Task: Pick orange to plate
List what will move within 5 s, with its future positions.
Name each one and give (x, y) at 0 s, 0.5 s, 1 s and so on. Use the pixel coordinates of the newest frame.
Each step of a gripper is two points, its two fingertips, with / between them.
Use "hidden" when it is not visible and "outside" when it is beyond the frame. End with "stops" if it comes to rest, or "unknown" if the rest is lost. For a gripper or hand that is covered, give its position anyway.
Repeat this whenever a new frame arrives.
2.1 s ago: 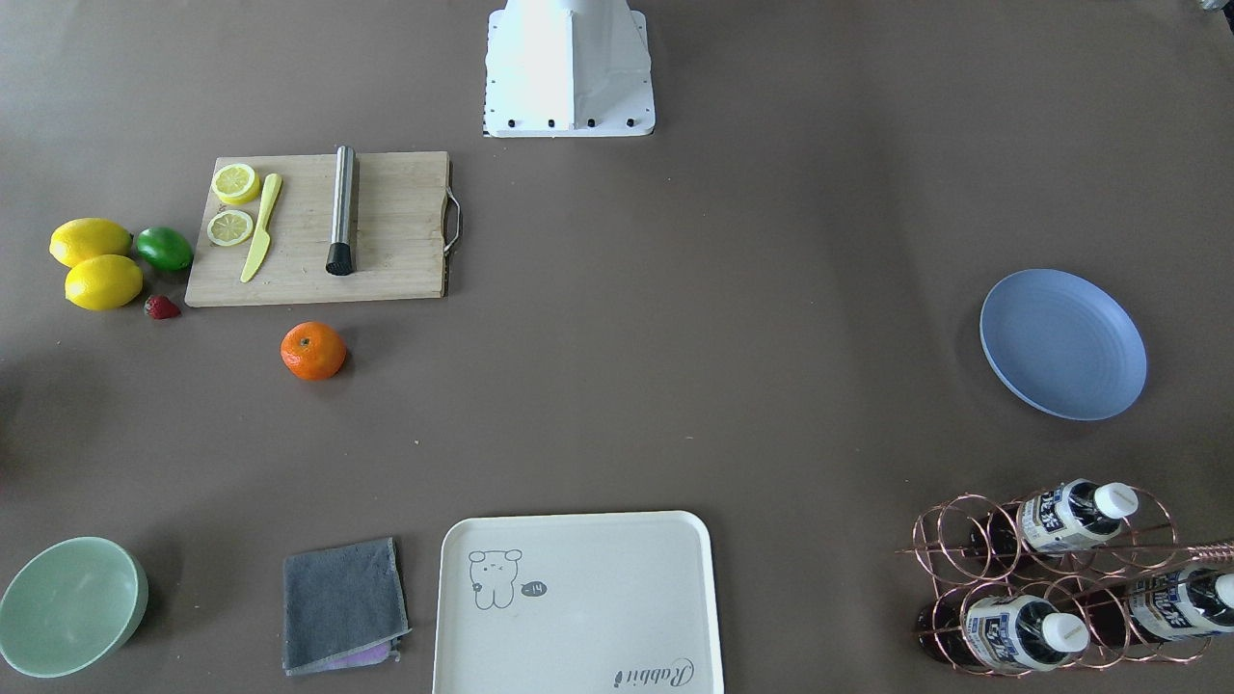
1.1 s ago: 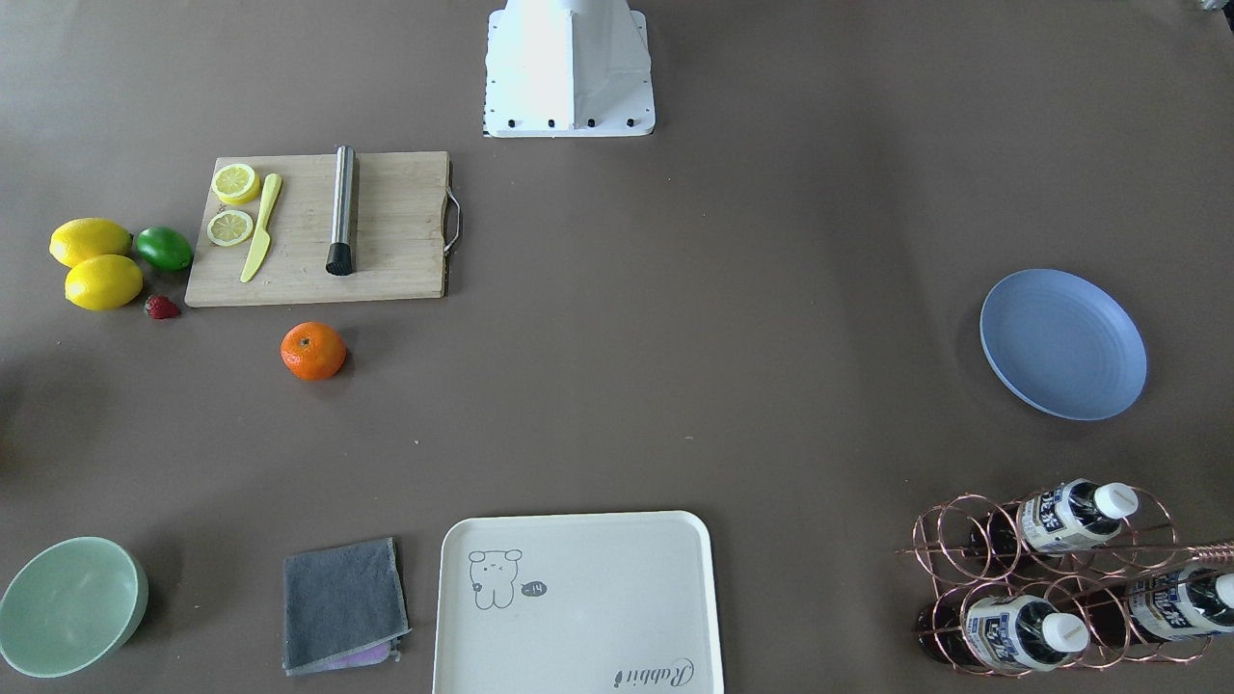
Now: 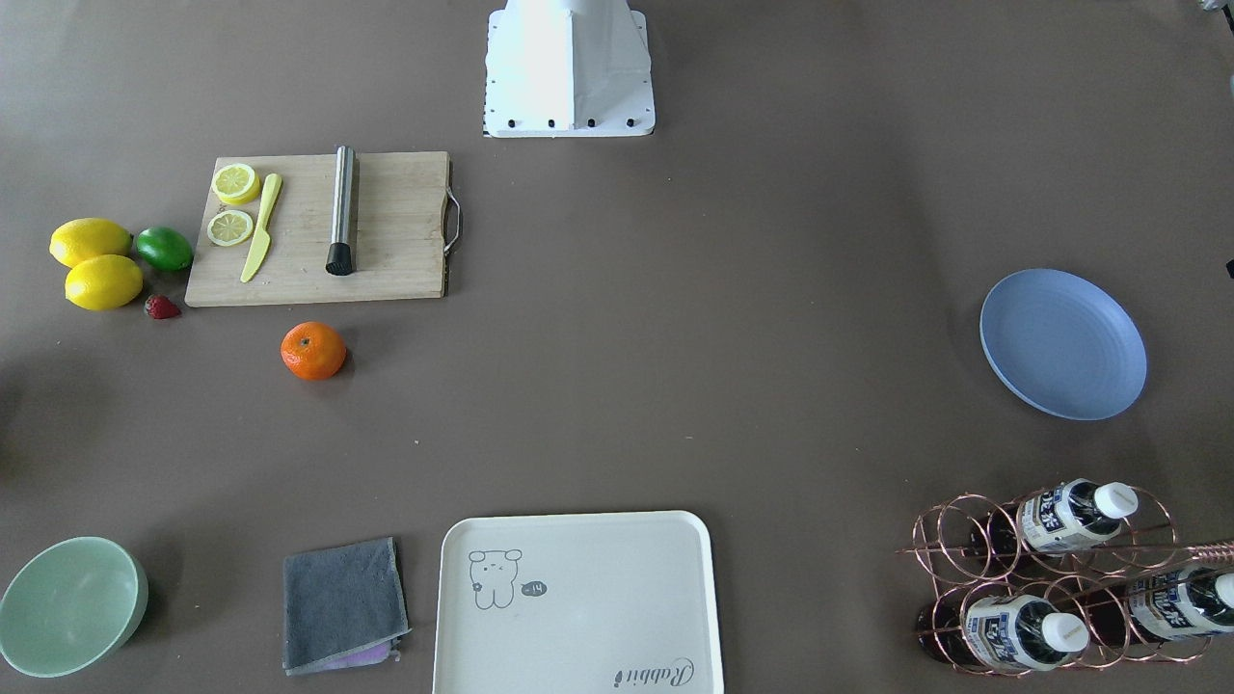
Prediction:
blue plate: (1062, 343) (1062, 343) (1062, 343) (1061, 343) (1057, 343) (953, 333) (830, 320) (717, 304) (619, 281) (562, 267) (561, 266)
robot's left gripper: outside/(1232, 273) (1216, 329)/(1156, 323) (1178, 335)/(1122, 329) (1154, 343)/(1103, 336) (1133, 347)/(1102, 343) (1098, 347)/(1095, 347) (958, 317)/(956, 317) (763, 277)/(761, 277) (658, 243)/(656, 244) (637, 240)/(635, 241) (635, 239)/(632, 239)
robot's right gripper: outside outside outside outside outside outside (2, 269)/outside (185, 284)/(108, 303) (291, 318)/(218, 332) (342, 335)/(272, 346) (341, 343)/(275, 353)

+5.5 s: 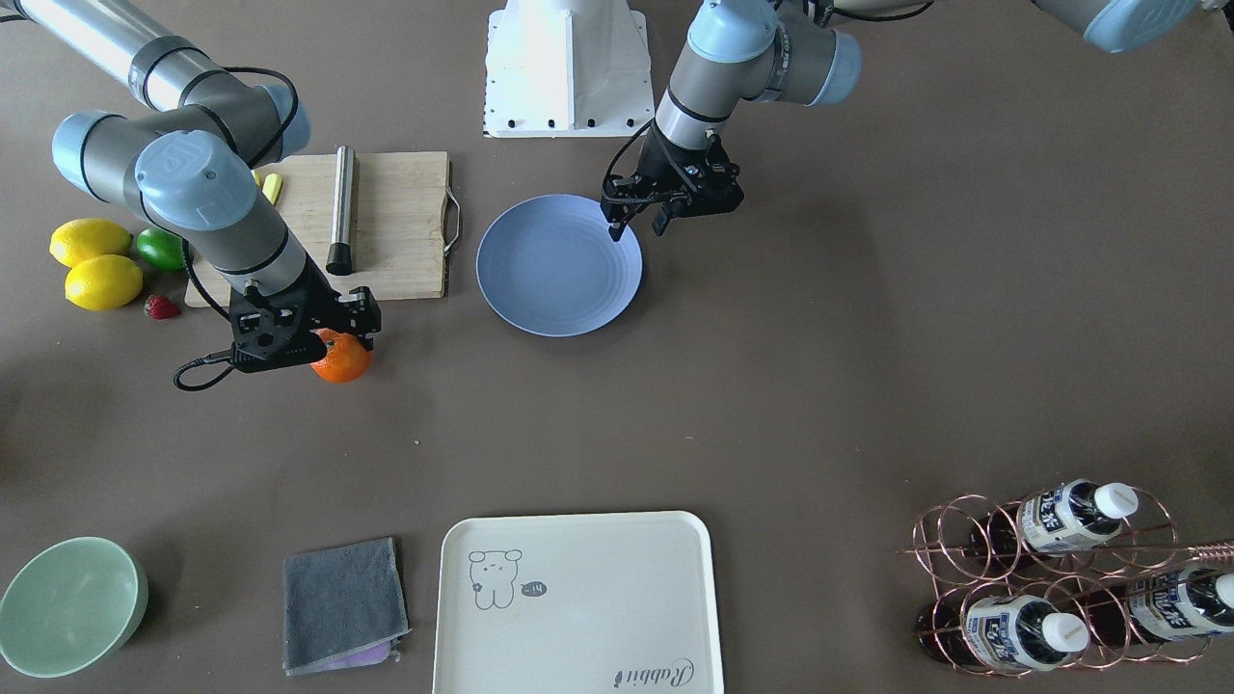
orange: (339, 355) (443, 295) (540, 239) (548, 241) (556, 242) (557, 246) stops
robot's left gripper: (655, 232)/(620, 237) (758, 246)/(701, 249) (851, 269)/(791, 270) (867, 271)/(807, 272) (873, 272)/(813, 274) (875, 272)/(815, 275) (870, 274)/(809, 276) (891, 278)/(830, 280) (1040, 270)/(975, 263) (1186, 216)/(1123, 207) (1227, 201)/(1164, 195)
robot's right gripper: (367, 347)/(313, 356) (472, 299)/(418, 309) (569, 232)/(520, 240) (586, 221)/(538, 229) (587, 232)/(539, 239) (582, 246)/(534, 252) (585, 248)/(523, 256) (536, 262)/(466, 269) (299, 304)/(216, 320) (16, 291)/outside outside

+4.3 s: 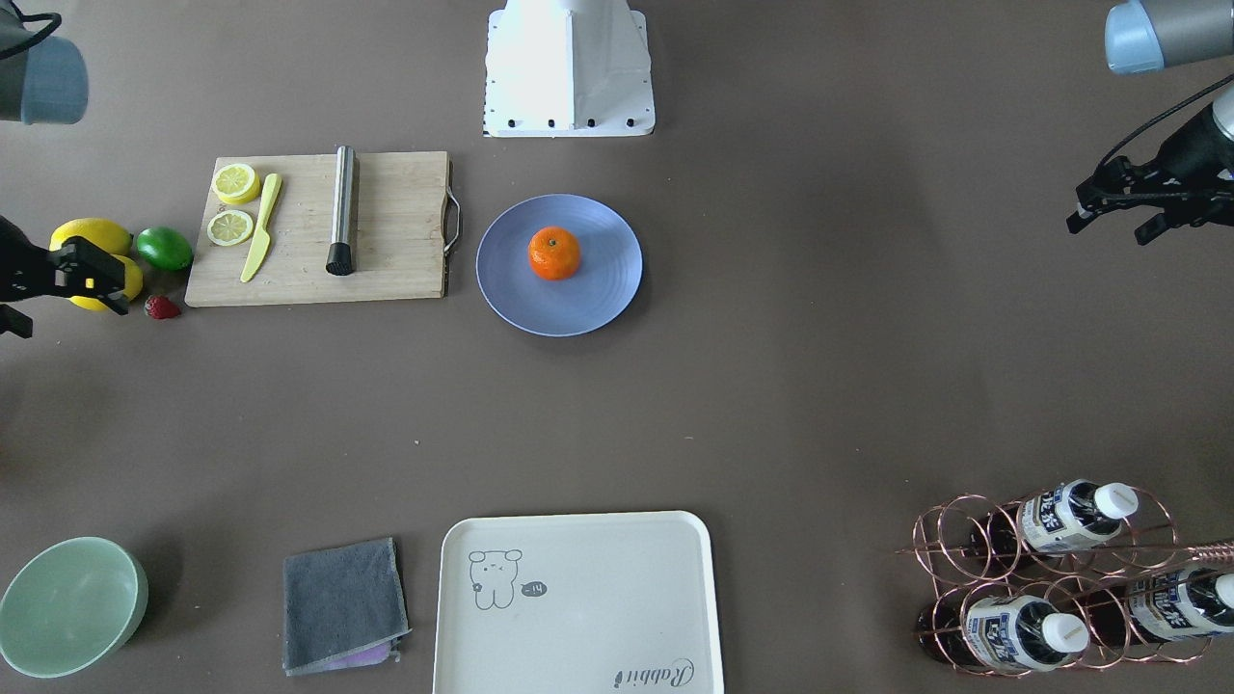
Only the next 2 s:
robot's left gripper: (1135, 240)/(1071, 229) (1218, 201)/(1155, 195) (1231, 202)/(1166, 196) (1232, 201)/(1168, 196) outside/(1179, 191)
robot's right gripper: (125, 307)/(37, 328) outside outside stops

